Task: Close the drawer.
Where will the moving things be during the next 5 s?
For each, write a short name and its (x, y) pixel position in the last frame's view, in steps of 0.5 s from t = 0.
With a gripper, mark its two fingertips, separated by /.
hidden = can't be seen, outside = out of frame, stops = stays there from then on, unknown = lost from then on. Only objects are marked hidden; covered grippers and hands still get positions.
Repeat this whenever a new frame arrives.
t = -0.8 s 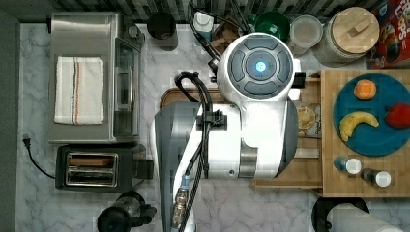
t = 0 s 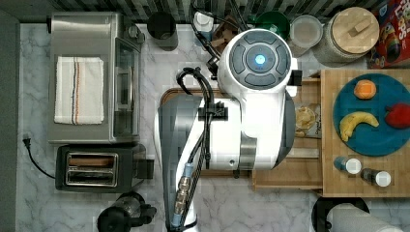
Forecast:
wooden drawer with black handle: (290, 133) (290, 133) (290, 133) (290, 133) (290, 133) (290, 133) (290, 133) (290, 133) (290, 133) (299, 133) (319, 133)
gripper: (248, 99)/(223, 73) (233, 104)/(206, 80) (199, 113)/(168, 98) (190, 119)/(167, 113) (205, 116)/(199, 115) (222, 115)/(217, 114) (221, 129)/(216, 127) (220, 128)/(215, 127) (225, 125)/(220, 126) (241, 140)/(236, 141) (265, 126)/(260, 126)

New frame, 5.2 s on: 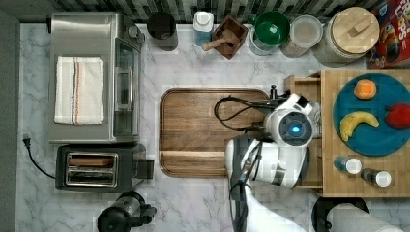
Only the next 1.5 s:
wooden drawer with black handle: (328, 133) (346, 133) (357, 133) (357, 133)
gripper: (274, 122)/(269, 123) (295, 122)/(290, 123) (304, 119)/(299, 119) (304, 118)/(299, 119)

